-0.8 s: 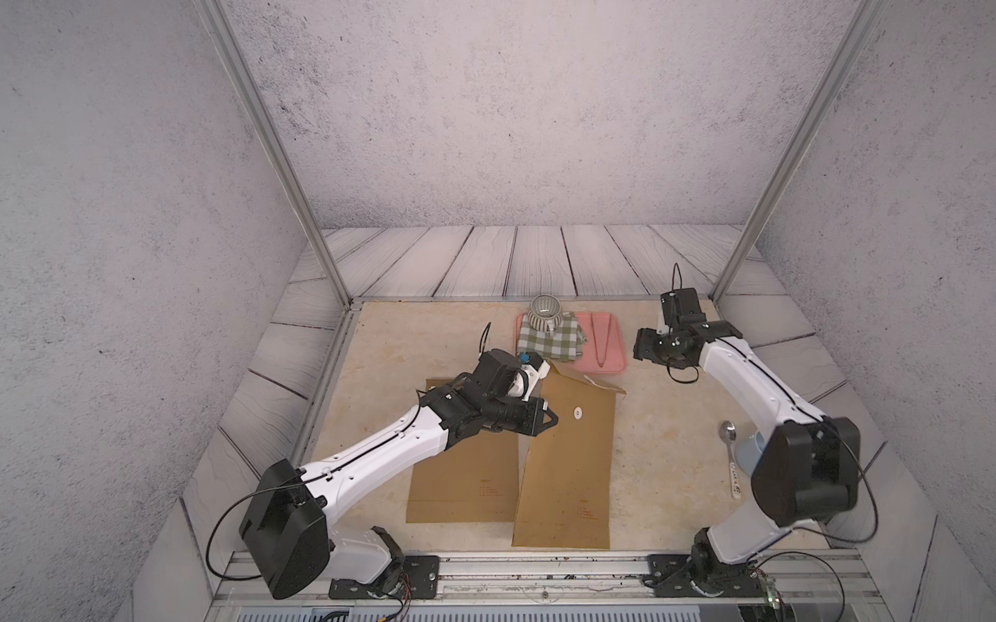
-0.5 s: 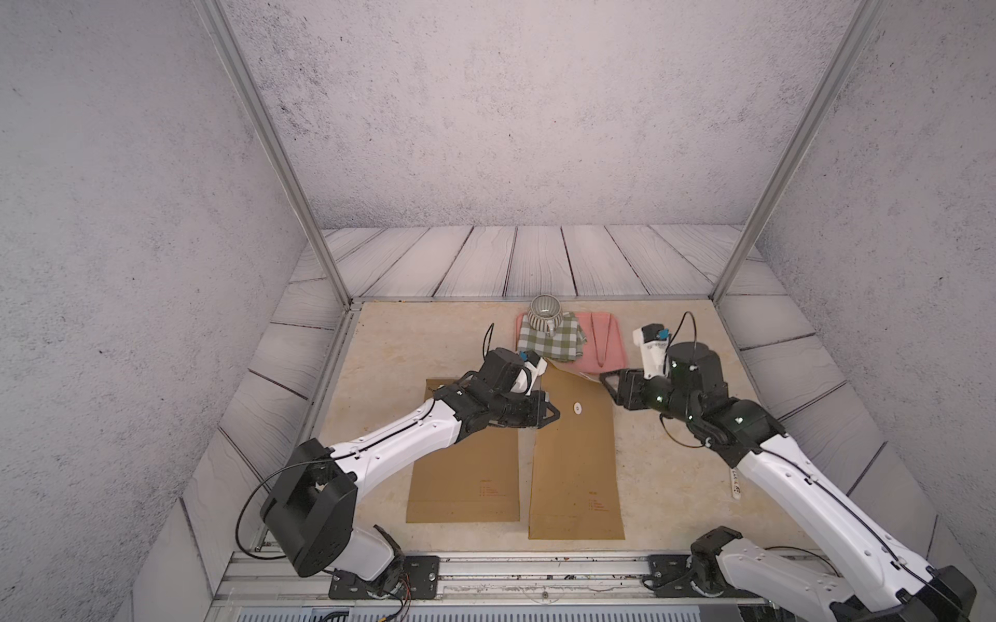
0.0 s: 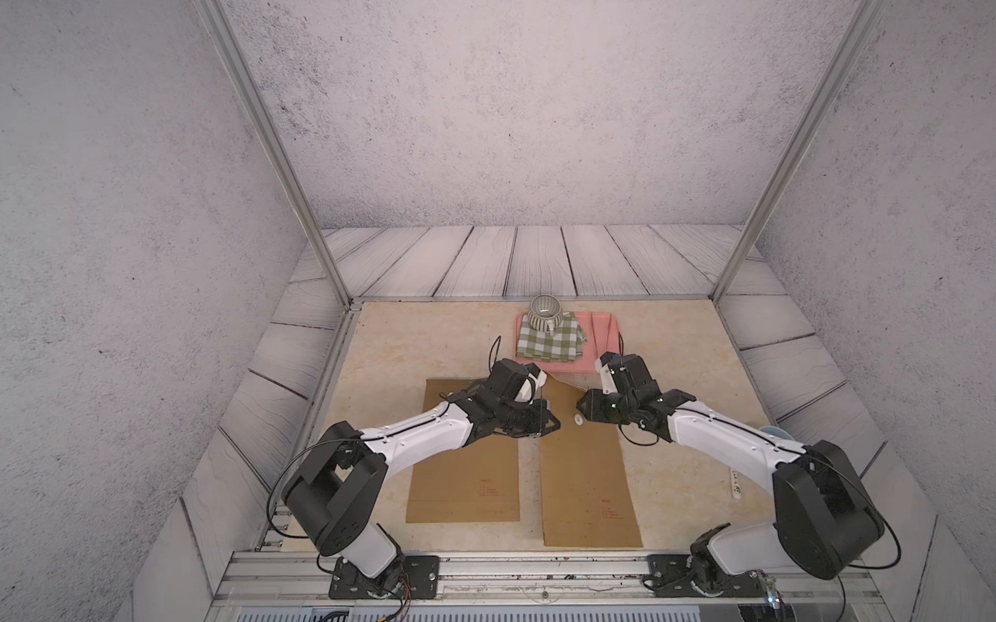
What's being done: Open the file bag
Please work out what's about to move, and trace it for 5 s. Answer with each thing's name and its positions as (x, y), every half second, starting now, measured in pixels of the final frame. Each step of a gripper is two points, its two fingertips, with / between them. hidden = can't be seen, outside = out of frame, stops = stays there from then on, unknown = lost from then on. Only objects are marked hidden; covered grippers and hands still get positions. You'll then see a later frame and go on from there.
robot's left gripper: (559, 425)/(560, 425) (529, 436)/(544, 437) (543, 423)/(544, 423) (542, 441)/(543, 442) (555, 378)/(556, 378) (546, 384)/(547, 384) (548, 384)/(548, 384) (550, 383)/(550, 383) (548, 382)/(554, 382) stops
robot's right gripper: (578, 405)/(590, 406) (576, 388)/(586, 390) (573, 389)/(585, 391) (575, 392)/(585, 393) (575, 393)/(585, 394) (571, 382)/(581, 383) (590, 383)/(600, 385) (594, 381)/(604, 383) stops

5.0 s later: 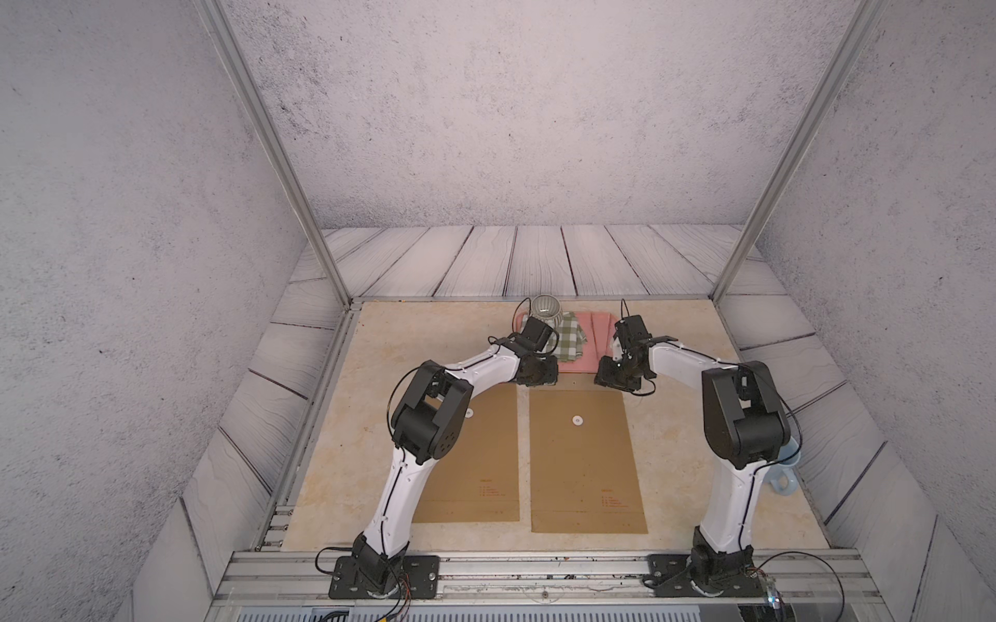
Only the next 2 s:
robot's left gripper: (546, 378)/(557, 377) (517, 329)/(534, 328) (361, 355)/(401, 347) (363, 392)/(402, 383) (369, 387)/(408, 380)
robot's right gripper: (595, 381)/(611, 385) (614, 344)/(643, 350) (690, 381)/(736, 399) (674, 387)/(714, 398) (657, 381)/(696, 387)

